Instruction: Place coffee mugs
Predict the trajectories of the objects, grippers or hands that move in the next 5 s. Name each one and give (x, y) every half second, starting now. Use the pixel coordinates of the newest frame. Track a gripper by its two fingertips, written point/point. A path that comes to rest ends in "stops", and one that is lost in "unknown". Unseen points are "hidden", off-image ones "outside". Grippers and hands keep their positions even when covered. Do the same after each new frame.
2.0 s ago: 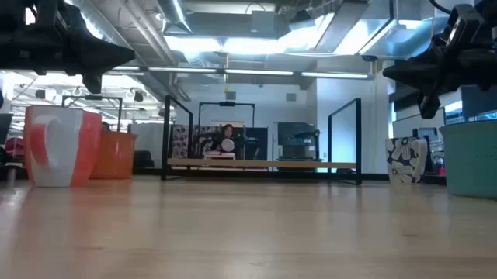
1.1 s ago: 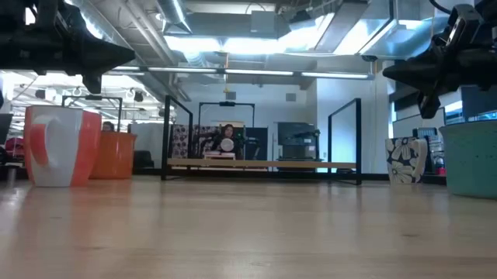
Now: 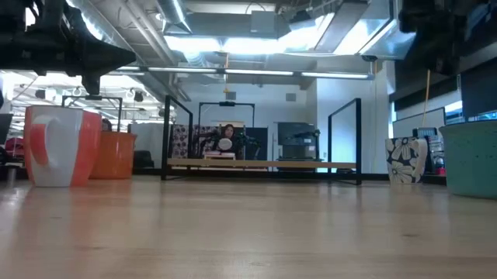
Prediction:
teal mug: (480, 159) (480, 159) (480, 159) (480, 159) (457, 156) (418, 152) (380, 147) (355, 148) (342, 148) (334, 148) (331, 153)
robot's right gripper: (403, 72)/(403, 72) (445, 107)/(445, 107) (452, 118)/(465, 125) (444, 131)/(462, 137) (450, 144)/(457, 146) (456, 141)/(457, 141) (374, 112)/(374, 112) (353, 126)/(353, 126) (319, 129)/(320, 130) (308, 131)/(309, 132) (300, 124)/(306, 131)

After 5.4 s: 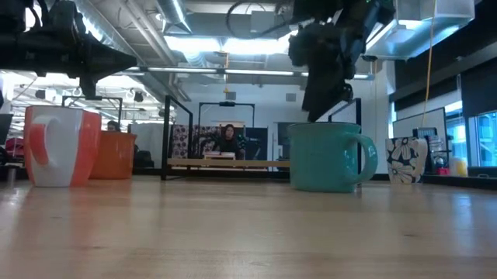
teal mug: (328, 157) (328, 157) (327, 157) (327, 157) (324, 157) (318, 156) (314, 156) (313, 156) (313, 155) (310, 139) (297, 95)
robot's right gripper: (305, 109)/(310, 119) (351, 63)/(354, 74) (393, 78)/(395, 89) (388, 94)/(390, 108) (342, 131)/(355, 137) (355, 123)/(365, 128) (374, 144)/(374, 148) (353, 150)/(348, 153) (345, 162)/(342, 164) (343, 150)/(344, 151) (314, 92)/(319, 93)

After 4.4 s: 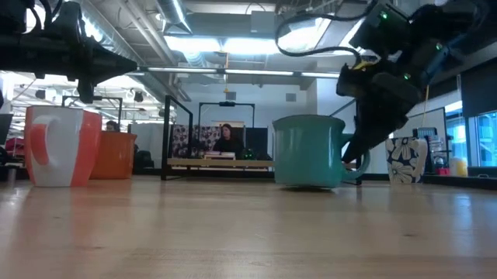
teal mug: (313, 151) (299, 91) (288, 111) (301, 118) (305, 123) (289, 130) (266, 138) stops
robot's left gripper: (136, 66)/(136, 66) (136, 66)/(136, 66) (136, 63)/(136, 63) (136, 63)/(136, 63) (136, 64)/(136, 64) (136, 64)/(136, 64) (136, 64)/(136, 63) (135, 50)/(134, 43) (167, 22)/(167, 17) (234, 64)/(237, 61) (239, 123)/(243, 121)
robot's right gripper: (345, 159)/(344, 160) (318, 94)/(321, 95) (295, 111)/(300, 111) (304, 118)/(309, 118) (308, 126)/(313, 126) (286, 118)/(291, 118) (273, 139)/(278, 139) (266, 124)/(281, 127) (300, 19)/(304, 32) outside/(341, 3) (363, 17)/(359, 25)

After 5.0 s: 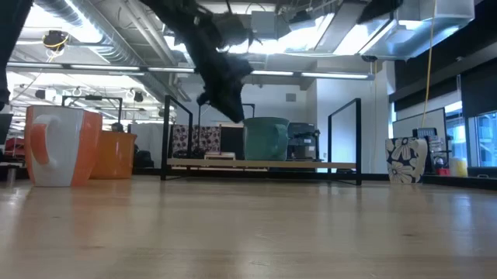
teal mug: (266, 139) (275, 139) (294, 141) (301, 142) (305, 142) stops
robot's left gripper: (239, 123)/(243, 121) (252, 131)/(255, 130) (272, 136)/(276, 135) (278, 128)/(282, 128) (284, 130)/(287, 129) (287, 127)/(290, 127) (287, 117)/(291, 116) (253, 38)/(256, 34) (181, 24)/(183, 20) (136, 53)/(140, 51) (118, 95)/(130, 92)
robot's right gripper: (363, 17)/(359, 25) (365, 52)/(365, 60) (365, 57)/(365, 64) (364, 56)/(365, 64) (364, 56)/(365, 64) (363, 55)/(364, 64) (363, 56)/(364, 64) (358, 50)/(360, 59) (349, 37)/(351, 49) (339, 58)/(345, 69) (340, 64)/(343, 73)

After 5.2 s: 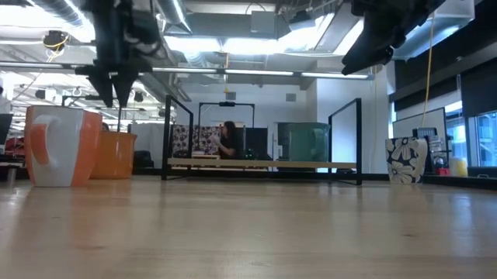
orange mug: (109, 155) (109, 155) (109, 155) (111, 155) (121, 156) (133, 122) (163, 90) (193, 58) (217, 80) (241, 101) (257, 123)
robot's left gripper: (111, 108)/(123, 108) (107, 128)/(118, 129) (105, 141)/(113, 143) (108, 144)/(112, 146) (112, 142)/(114, 143) (128, 105)/(128, 105) (145, 76)/(145, 76) (178, 48)/(179, 48) (214, 51)/(214, 51) (235, 81)/(236, 80) (240, 112)/(241, 111)
robot's right gripper: (343, 64)/(343, 74) (349, 68)/(347, 77) (349, 68)/(347, 76) (348, 68)/(347, 76) (347, 68)/(346, 76) (346, 67)/(346, 76) (343, 64)/(344, 74) (343, 68)/(345, 77) (346, 84)/(349, 90) (354, 92)/(357, 96) (354, 91)/(356, 96)

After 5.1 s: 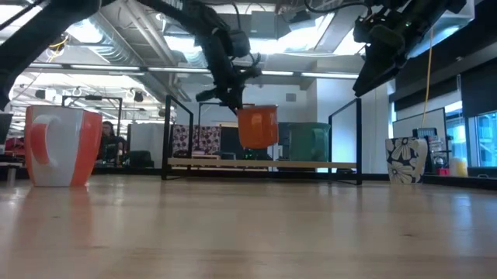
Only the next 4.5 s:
orange mug: (258, 127) (263, 139) (267, 141) stops
robot's left gripper: (241, 115)/(242, 115) (247, 129)/(248, 129) (249, 128)/(254, 126) (251, 113)/(256, 110) (255, 38)/(259, 33) (221, 2)/outside (184, 14)/(186, 9) (187, 18)/(189, 14) stops
robot's right gripper: (354, 91)/(356, 96) (354, 91)/(357, 96) (354, 91)/(356, 96) (354, 91)/(356, 96) (353, 89)/(355, 95) (343, 78)/(347, 88) (351, 70)/(363, 77) (375, 107)/(390, 110) (387, 138)/(401, 137) (390, 152)/(402, 150)

